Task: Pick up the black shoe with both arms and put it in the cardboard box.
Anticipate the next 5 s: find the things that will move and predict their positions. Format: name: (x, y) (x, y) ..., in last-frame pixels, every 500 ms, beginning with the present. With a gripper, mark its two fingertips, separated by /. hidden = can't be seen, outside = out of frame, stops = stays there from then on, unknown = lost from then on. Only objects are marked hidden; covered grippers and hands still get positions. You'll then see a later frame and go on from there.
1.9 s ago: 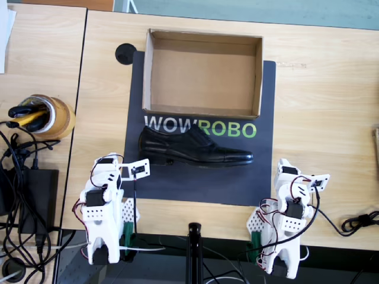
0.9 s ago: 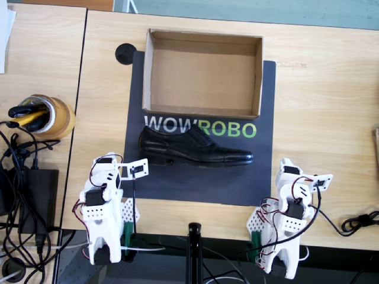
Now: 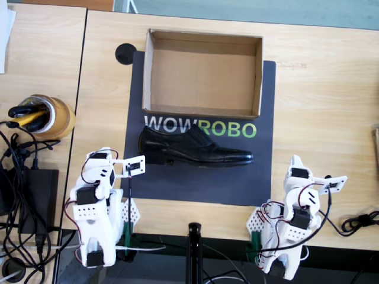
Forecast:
black leather shoe: (191, 149) (191, 149) (191, 149) (191, 149) (191, 149) (191, 149) (191, 149) (191, 149) (192, 148) (192, 146) (189, 134)
robot's left gripper: (111, 148)/(111, 148) (118, 146)/(118, 146) (127, 151)/(127, 151) (138, 156)/(141, 152) (138, 157)/(152, 138) (140, 160)/(153, 136) (150, 166)/(168, 139) (149, 168)/(165, 139) (153, 163)/(165, 134) (154, 157)/(163, 136) (151, 146)/(161, 123)
robot's right gripper: (295, 159)/(295, 159) (290, 157)/(290, 157) (271, 161)/(271, 161) (265, 163)/(264, 160) (262, 164)/(256, 145) (256, 168)/(243, 144) (251, 167)/(235, 144) (249, 165)/(233, 143) (248, 164)/(233, 143) (246, 162)/(239, 151) (248, 149)/(243, 139)

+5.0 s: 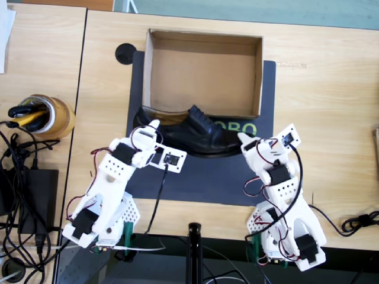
black leather shoe: (189, 134) (192, 107) (197, 94) (199, 82) (200, 78) (201, 82) (202, 88) (202, 92) stops
robot's left gripper: (151, 146)/(161, 123) (148, 115)/(155, 92) (155, 97)/(160, 74) (158, 85)/(164, 63) (158, 86)/(164, 63) (150, 98)/(157, 67) (147, 98)/(154, 66) (128, 108)/(128, 107) (111, 137)/(111, 137) (105, 157)/(105, 157) (108, 152)/(108, 152)
robot's right gripper: (248, 149)/(243, 139) (260, 123)/(257, 113) (261, 106)/(260, 97) (259, 96)/(258, 86) (258, 93)/(258, 84) (260, 98)/(259, 79) (262, 97)/(262, 78) (268, 112)/(268, 111) (279, 135)/(279, 135) (308, 161)/(308, 161) (306, 163)/(306, 163)

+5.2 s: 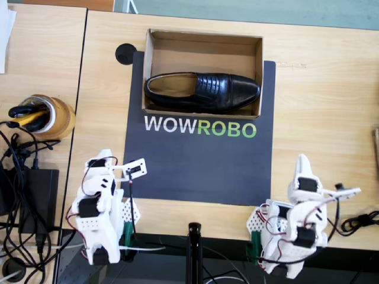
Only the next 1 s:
robot's right gripper: (302, 157)/(302, 157) (282, 159)/(282, 159) (280, 161)/(280, 161)

